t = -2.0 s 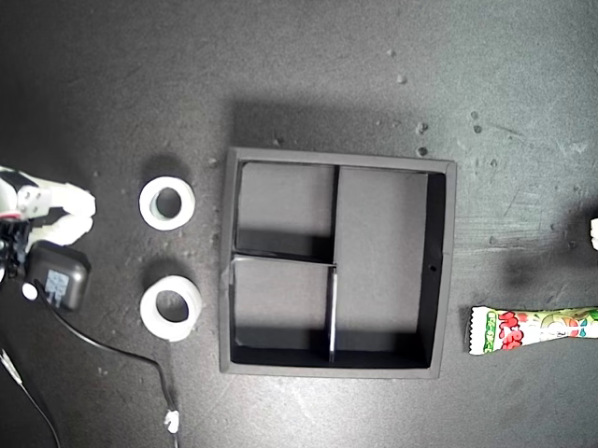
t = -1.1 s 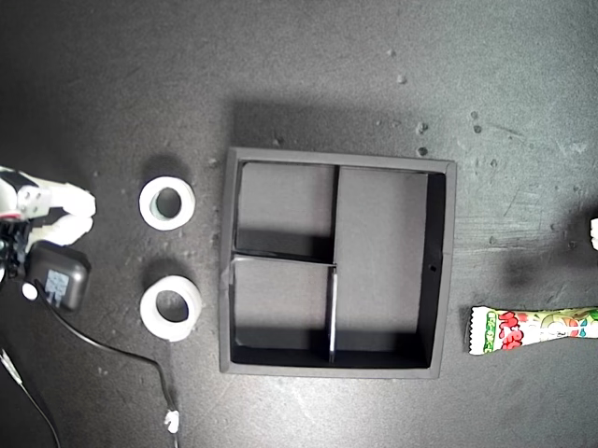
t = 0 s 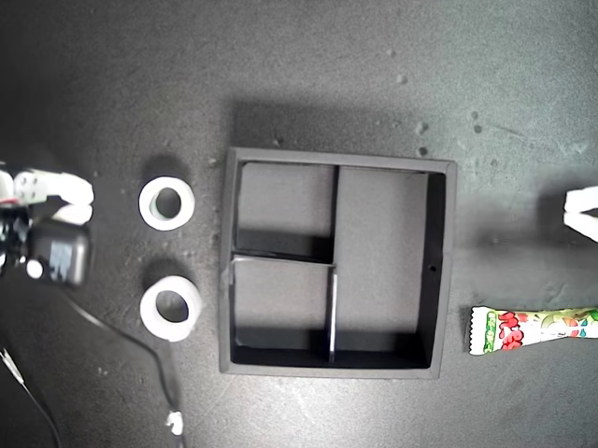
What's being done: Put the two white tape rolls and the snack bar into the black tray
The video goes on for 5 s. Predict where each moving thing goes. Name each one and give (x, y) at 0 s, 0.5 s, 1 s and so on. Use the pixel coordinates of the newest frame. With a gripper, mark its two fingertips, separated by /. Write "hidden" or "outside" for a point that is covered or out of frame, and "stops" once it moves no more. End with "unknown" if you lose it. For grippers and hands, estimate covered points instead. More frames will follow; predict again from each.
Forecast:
small white tape roll: (167, 203) (167, 203) (167, 203) (167, 203) (164, 195) (161, 181) (175, 182) (191, 218) (228, 260) (262, 299) (284, 326)
snack bar in colorful wrapper: (551, 327) (551, 327) (551, 327) (551, 327) (551, 327) (551, 327) (551, 328) (544, 327) (501, 296) (454, 278) (438, 261)
robot's left gripper: (75, 208)/(75, 208) (102, 223)/(102, 223) (135, 219)/(137, 207) (157, 234)/(163, 217) (165, 212)/(165, 208) (160, 196)/(160, 193) (180, 204)/(181, 200) (186, 236)/(188, 233) (222, 297)/(224, 295) (254, 316)/(256, 314) (280, 340)/(282, 337)
robot's right gripper: (560, 215)/(560, 215) (543, 210)/(543, 210) (595, 247)/(595, 247) (578, 312)/(578, 311) (571, 352)/(570, 347) (561, 372)/(553, 322) (567, 334)/(559, 299) (556, 320)/(555, 316) (532, 247)/(532, 243) (438, 291)/(435, 290) (433, 279)/(430, 278)

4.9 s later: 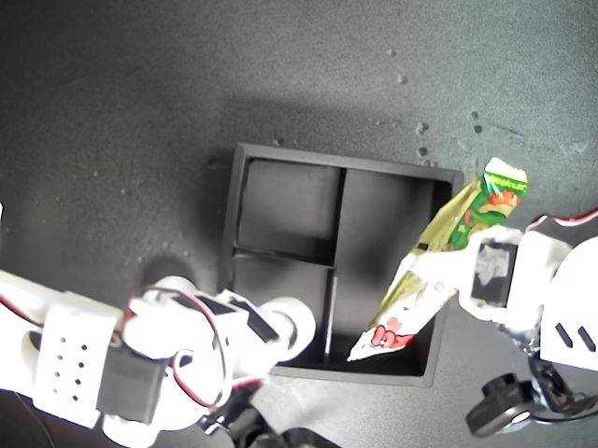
small white tape roll: (285, 329) (279, 314) hidden (283, 337) (283, 337) (283, 337) (283, 337) (283, 337) hidden (283, 337) (286, 340)
large white tape roll: (171, 308) (171, 308) (171, 308) (171, 308) (171, 308) (171, 308) (170, 302) (151, 259) (263, 215) (275, 208) (278, 212)
snack bar in colorful wrapper: (439, 261) (432, 259) (428, 277) (397, 262) (390, 257) stops
robot's left gripper: (277, 338)/(279, 335) (265, 336)/(267, 332) (284, 352)/(299, 330) (205, 322)/(218, 295) (112, 332)/(116, 302) (159, 351)/(166, 327) (167, 329)/(171, 313) (152, 286)/(152, 283) (251, 234)/(252, 232) (263, 229)/(264, 226) (275, 257)/(289, 235)
robot's right gripper: (433, 276)/(430, 275) (426, 273)/(423, 271) (424, 295)/(421, 294) (420, 301)/(386, 288) (505, 235)/(461, 185) outside outside outside (583, 259)/(583, 258) (573, 257)/(573, 256) (578, 257)/(578, 257)

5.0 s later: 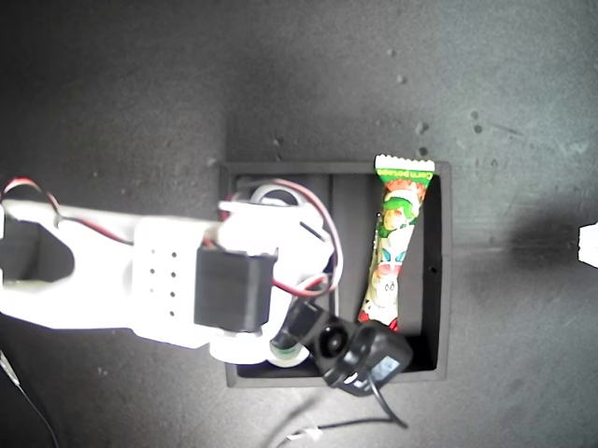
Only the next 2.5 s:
robot's left gripper: (275, 257)/(289, 235) (94, 173)/(94, 172) (65, 182)/(65, 181) (92, 183)/(92, 183) (74, 208)/(74, 207) (74, 209)/(74, 208)
robot's right gripper: (578, 257)/(578, 257) (569, 235)/(569, 234) (573, 205)/(573, 204) (580, 208)/(580, 208) (596, 190)/(596, 190) (592, 213)/(592, 213)

